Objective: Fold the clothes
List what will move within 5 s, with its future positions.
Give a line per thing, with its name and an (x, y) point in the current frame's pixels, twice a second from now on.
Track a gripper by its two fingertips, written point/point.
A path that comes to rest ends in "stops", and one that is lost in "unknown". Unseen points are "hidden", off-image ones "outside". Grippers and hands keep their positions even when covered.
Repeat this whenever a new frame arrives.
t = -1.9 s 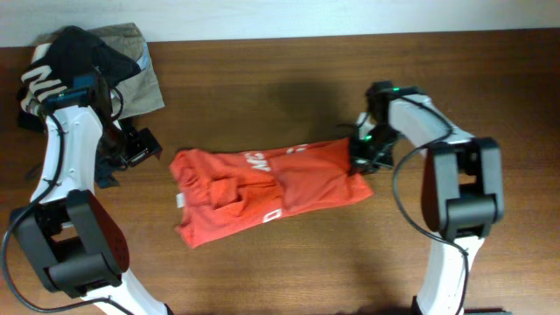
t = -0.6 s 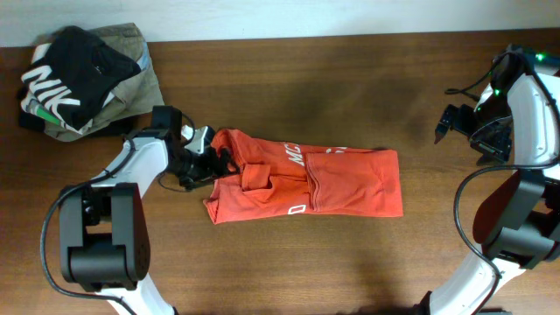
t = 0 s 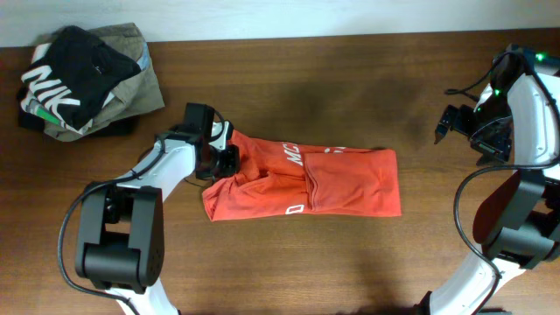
red T-shirt with white lettering: (298, 179) (257, 169) (278, 174) (294, 175) (294, 173) (298, 173) (304, 176) (304, 176) (312, 175) (330, 174) (333, 174)
robot's left gripper: (235, 168)/(235, 168) (190, 133)/(191, 133) (294, 167)/(294, 167) (316, 160)/(346, 169) (219, 142)/(259, 140) (295, 174)/(295, 174) (309, 159)/(333, 165) (175, 150)/(212, 138) stops
robot's right gripper: (436, 143)/(476, 163) (406, 135)/(447, 149) (394, 136)/(433, 150) (392, 132)/(431, 146) (418, 127)/(451, 148) (417, 127)/(450, 149) (414, 124)/(445, 146) (315, 144)/(351, 147) (323, 166)/(324, 166) (358, 167)/(373, 166) (353, 162)/(382, 163)

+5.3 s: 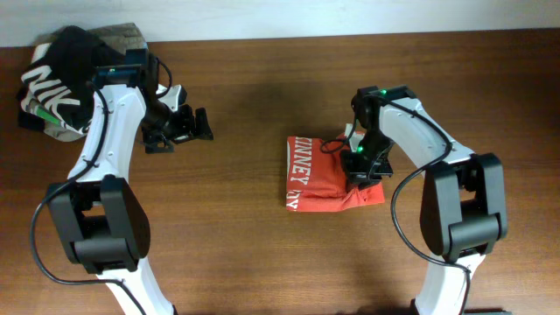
red T-shirt with white lettering: (334, 174) (348, 178) (349, 179) (367, 173) (375, 171) (383, 169) (281, 116) (175, 84) (93, 61) (76, 71) (79, 72)
robot's left gripper: (175, 148)/(212, 137) (175, 148)/(212, 137) (176, 147)/(213, 136) (177, 147)/(214, 136) (287, 163)/(313, 162) (347, 178)/(362, 174) (262, 129)/(263, 128) (128, 61)/(129, 61) (55, 60)/(56, 59) outside/(23, 72) (52, 83)/(52, 83)
robot's right gripper: (348, 190)/(355, 190) (402, 189)/(409, 190) (373, 148)/(379, 150) (372, 161)/(373, 161) (450, 98)/(489, 121) (454, 102)/(493, 126) stops

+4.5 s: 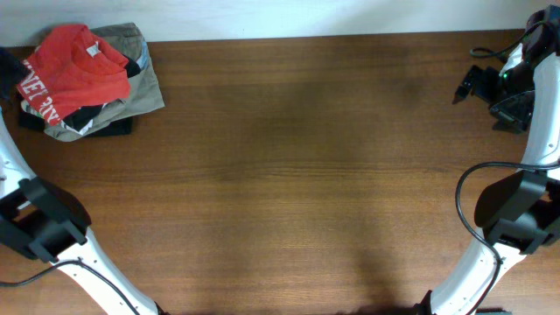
robot's left gripper: outside/(19, 68) (53, 85)/(53, 85) (72, 49)/(72, 49) (78, 50)/(94, 42) (88, 110)/(130, 86) (134, 135)/(189, 136) (132, 196)/(181, 194) (134, 204)/(181, 199) stops
robot's right gripper: (454, 102)/(493, 126) (454, 102)/(493, 126) (454, 102)/(493, 126) (454, 102)/(493, 126) (454, 102)/(493, 126) (454, 102)/(492, 126) (453, 102)/(492, 126) (453, 102)/(492, 126) (453, 102)/(491, 126) (448, 80)/(503, 97) (425, 154)/(475, 164)

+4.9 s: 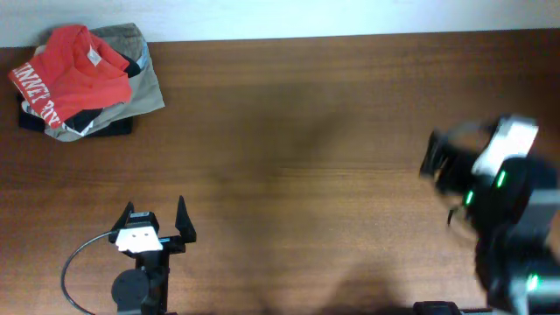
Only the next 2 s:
robot's right gripper: (435, 130)/(486, 143) (399, 189)/(443, 188) stops

